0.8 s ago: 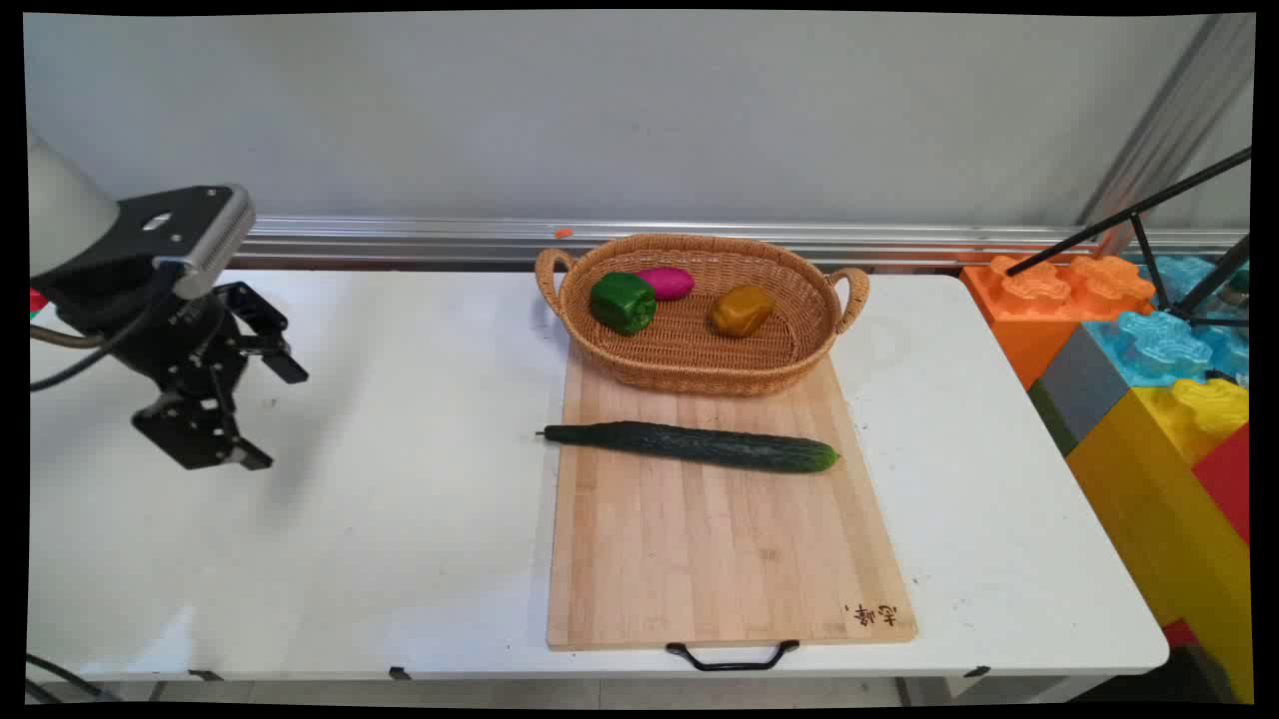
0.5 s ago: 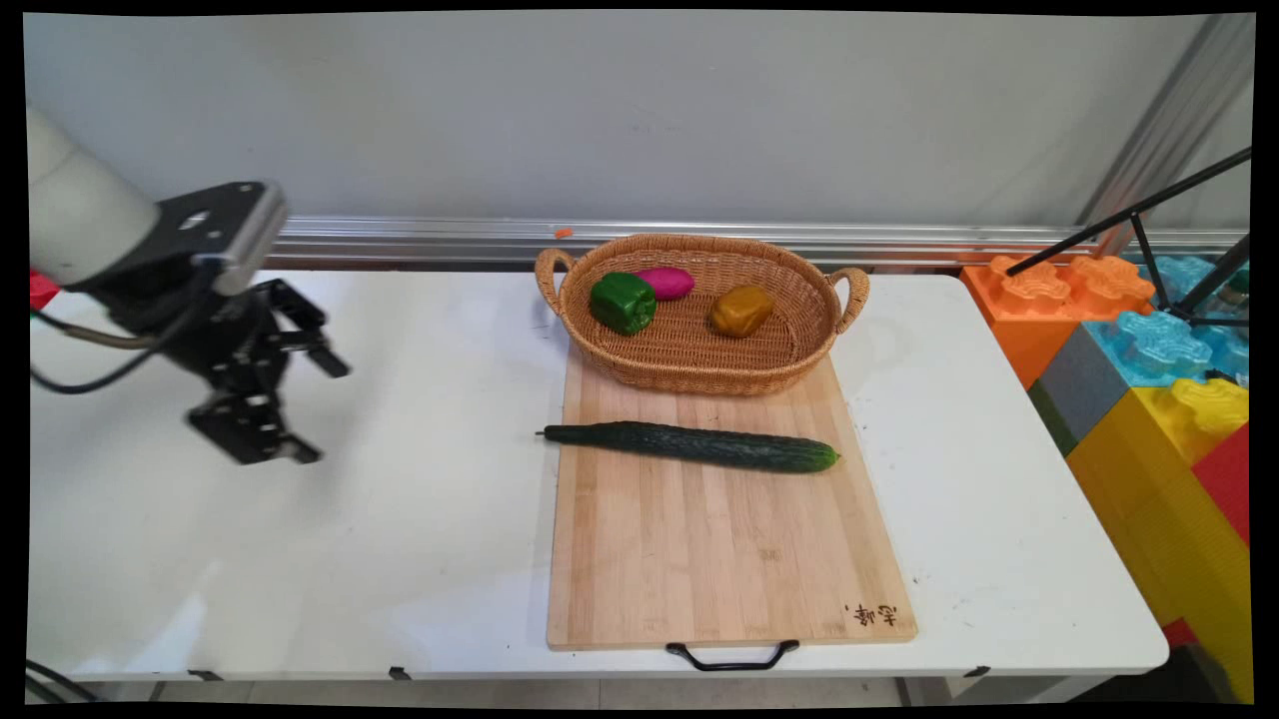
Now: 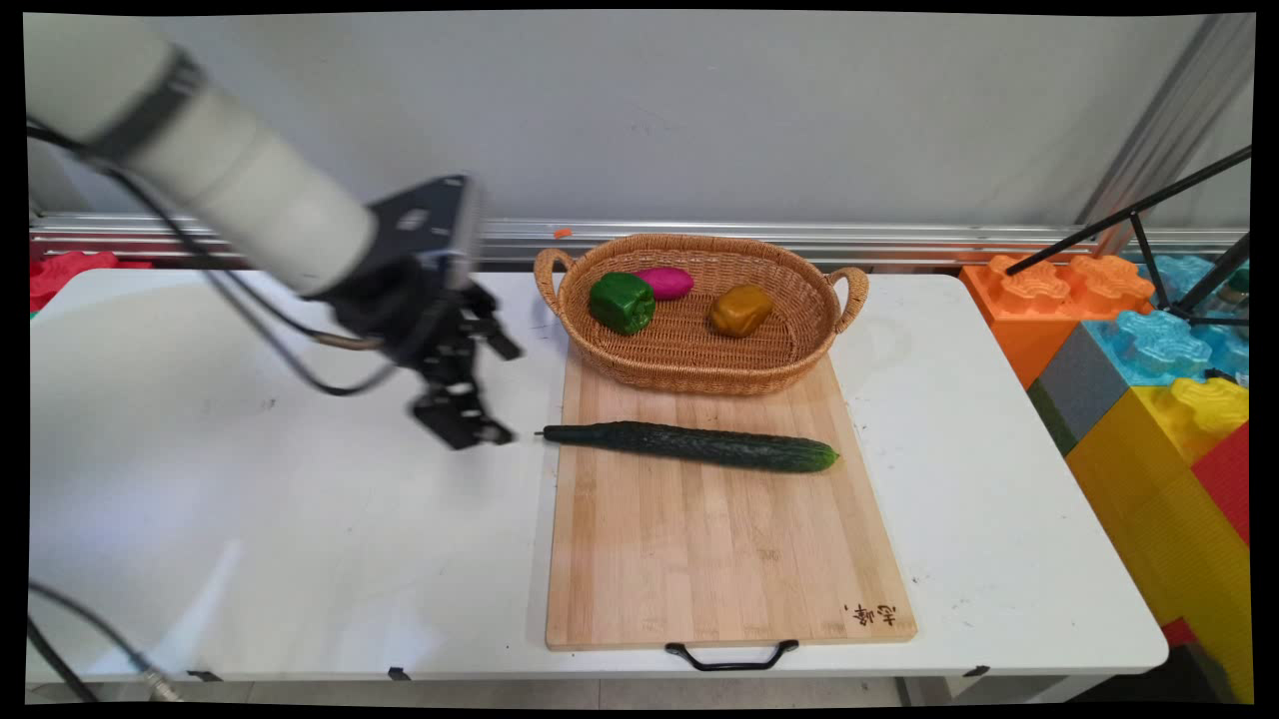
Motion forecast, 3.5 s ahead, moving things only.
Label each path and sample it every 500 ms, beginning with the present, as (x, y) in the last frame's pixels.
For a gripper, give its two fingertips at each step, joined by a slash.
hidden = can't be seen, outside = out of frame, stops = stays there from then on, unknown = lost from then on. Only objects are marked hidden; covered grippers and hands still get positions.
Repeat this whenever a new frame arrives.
green cucumber: (691, 445) (691, 445) (691, 445) (692, 443) (699, 438) (734, 403) (770, 320) (756, 287)
black robot gripper: (518, 355)/(510, 439) (586, 388)/(581, 459) (639, 414)/(636, 474) (650, 422)/(644, 472) (658, 418)/(652, 466) (688, 386)/(682, 434) (711, 308)/(708, 351) (699, 277)/(697, 315)

